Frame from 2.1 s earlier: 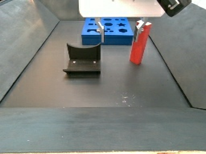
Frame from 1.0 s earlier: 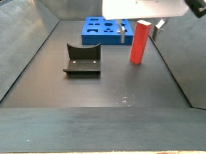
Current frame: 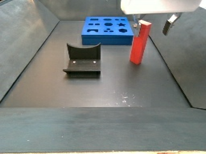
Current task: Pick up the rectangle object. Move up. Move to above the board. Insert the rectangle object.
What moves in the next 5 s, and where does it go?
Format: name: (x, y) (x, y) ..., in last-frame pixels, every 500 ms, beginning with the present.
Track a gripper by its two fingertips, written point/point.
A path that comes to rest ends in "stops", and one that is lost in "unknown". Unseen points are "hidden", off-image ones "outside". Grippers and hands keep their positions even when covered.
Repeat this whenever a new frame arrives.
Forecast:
gripper: (138, 35)/(163, 34) (140, 35)/(161, 32) (144, 32)/(155, 29) (146, 31)/(153, 29) (144, 30)/(152, 28) (142, 32)/(150, 30) stops

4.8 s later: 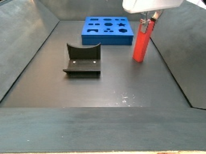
red rectangular block: (144, 40) (144, 40) (146, 37) (156, 23) (157, 15) (156, 9) (157, 3) stops
gripper: (143, 32)/(150, 30) (143, 32)/(151, 30) (146, 27)/(154, 25) (156, 10)/(164, 9) outside outside outside stops

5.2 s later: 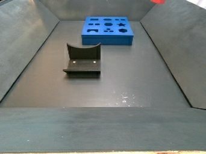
red rectangular block: (158, 2) (146, 1) hidden hidden (109, 1) (103, 3) (100, 5) (97, 7) (96, 8) (95, 8) (94, 8)

